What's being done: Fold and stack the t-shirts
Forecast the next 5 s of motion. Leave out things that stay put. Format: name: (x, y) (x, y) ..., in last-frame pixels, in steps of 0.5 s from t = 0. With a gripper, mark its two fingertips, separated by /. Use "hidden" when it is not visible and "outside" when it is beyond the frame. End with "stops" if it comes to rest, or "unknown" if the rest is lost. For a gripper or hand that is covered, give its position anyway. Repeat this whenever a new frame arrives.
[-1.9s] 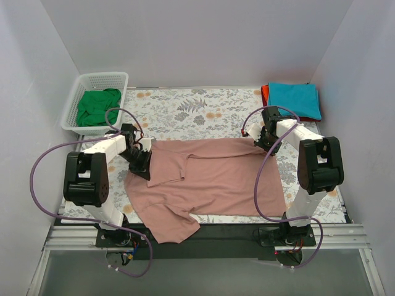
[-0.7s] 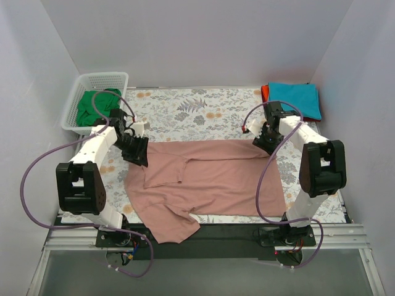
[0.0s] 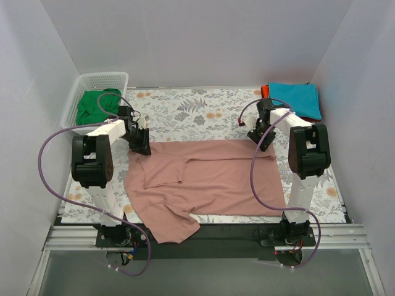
dusty pink t-shirt: (200, 182) (198, 161) (197, 154) (197, 154) (197, 154) (197, 154) (197, 154) (194, 157) (195, 153) (196, 148) (197, 143)
robot's left gripper: (147, 154)/(151, 154) (147, 133)/(150, 132) (142, 129)/(152, 130) (138, 166)/(145, 170) (137, 177)/(145, 181) (142, 184)/(146, 190) (143, 184)/(147, 191) (141, 191)/(142, 192) (139, 173)/(140, 174) (143, 148)/(144, 149) (142, 146)/(142, 146)
robot's right gripper: (263, 151)/(265, 148) (260, 131)/(265, 126) (254, 124)/(264, 113) (269, 173)/(272, 167) (272, 181)/(274, 176) (275, 178)/(275, 178) (275, 178)/(275, 178) (277, 175)/(277, 175) (283, 162)/(283, 162) (279, 145)/(279, 145) (274, 139)/(274, 139)

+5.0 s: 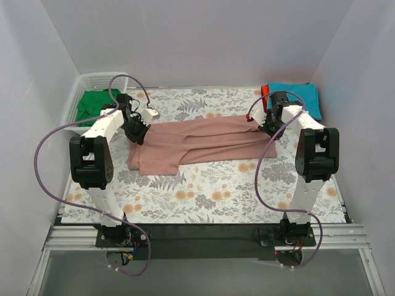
robot's left gripper: (142, 143)/(143, 144) (140, 140)/(143, 143) (131, 156)/(139, 158) (134, 159)/(141, 160) (135, 161)/(142, 162) (135, 161)/(142, 162) (135, 161)/(142, 162) (137, 161)/(140, 161) (137, 163)/(138, 163) (134, 167)/(139, 168) (135, 170)/(140, 171)
robot's right gripper: (274, 139)/(274, 139) (271, 139)/(277, 129) (277, 145)/(285, 141) (269, 151)/(277, 149) (270, 147)/(273, 147) (270, 148)/(276, 147) (270, 148)/(272, 148) (272, 147)/(272, 147) (278, 151)/(278, 151) (277, 152)/(280, 152) (262, 145)/(263, 144)

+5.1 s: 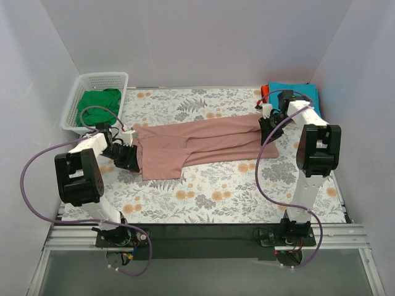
robot's left gripper: (135, 170)/(140, 171) (136, 173)/(138, 173) (133, 167)/(140, 168) (143, 189)/(150, 192) (145, 186)/(153, 189) (146, 182)/(154, 185) (146, 181)/(154, 184) (148, 180)/(150, 181) (141, 180)/(149, 183) (144, 179)/(148, 180) (147, 174)/(149, 174)
robot's right gripper: (262, 145)/(263, 144) (264, 155)/(266, 154) (255, 136)/(262, 133) (195, 162)/(200, 156) (175, 188)/(181, 183) (177, 182)/(182, 179) (181, 179)/(186, 176) (180, 178)/(180, 178) (182, 178)/(182, 178) stops

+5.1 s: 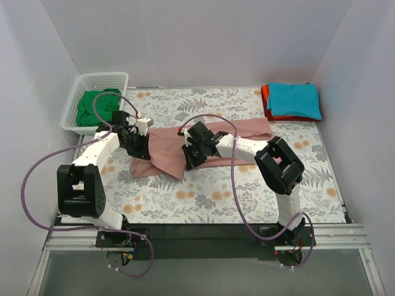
robot's left gripper: (149, 158)/(150, 159) (153, 136)/(154, 137) (152, 132)/(153, 132) (145, 131)/(150, 130) (152, 128)/(160, 127) (176, 140)/(182, 143) (184, 149)/(185, 150) stops
robot's right gripper: (187, 168)/(187, 168) (191, 140)/(193, 139) (235, 143)/(238, 142) (253, 138)/(261, 133) (255, 143)/(259, 136) (254, 136)/(256, 134) (262, 137)/(265, 131) (264, 140)/(266, 134) (264, 146)/(267, 140) (267, 146)/(269, 139) (270, 145)/(271, 142)

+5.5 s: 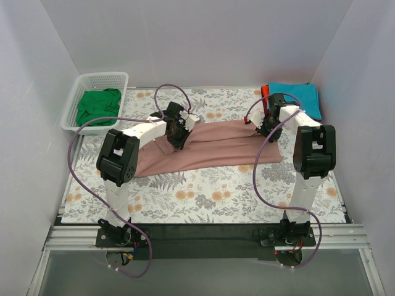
robot's left gripper: (181, 147)/(182, 148) (179, 145)/(180, 146) (159, 136)/(164, 137) (139, 128)/(144, 126) (144, 127)/(150, 125) stops
robot's right gripper: (271, 141)/(271, 141) (270, 137)/(270, 137) (264, 130)/(266, 126) (197, 126)/(198, 123) (167, 149)/(167, 145) (164, 155)/(164, 150) (165, 154)/(164, 148) (164, 156)/(164, 149) (161, 155)/(161, 150) (162, 155)/(162, 151) (164, 156)/(164, 155)

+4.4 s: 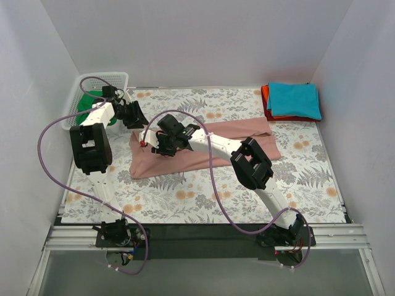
robot's left gripper: (144, 127)/(149, 124) (144, 127)/(150, 124) (144, 127)/(149, 124) (143, 128)/(149, 125) (146, 128)/(152, 126) (148, 133)/(153, 131) (150, 133)/(151, 133) (146, 136)/(147, 136) (142, 151)/(143, 151) (138, 153)/(145, 152) (146, 141)/(152, 140)
robot's right gripper: (162, 155)/(162, 150) (164, 158)/(164, 153) (165, 155)/(165, 155) (167, 152)/(167, 152) (167, 148)/(167, 148) (168, 147)/(168, 147) (169, 146)/(169, 146) (170, 146)/(170, 146) (172, 156)/(172, 156) (171, 162)/(171, 159) (173, 143)/(173, 143)

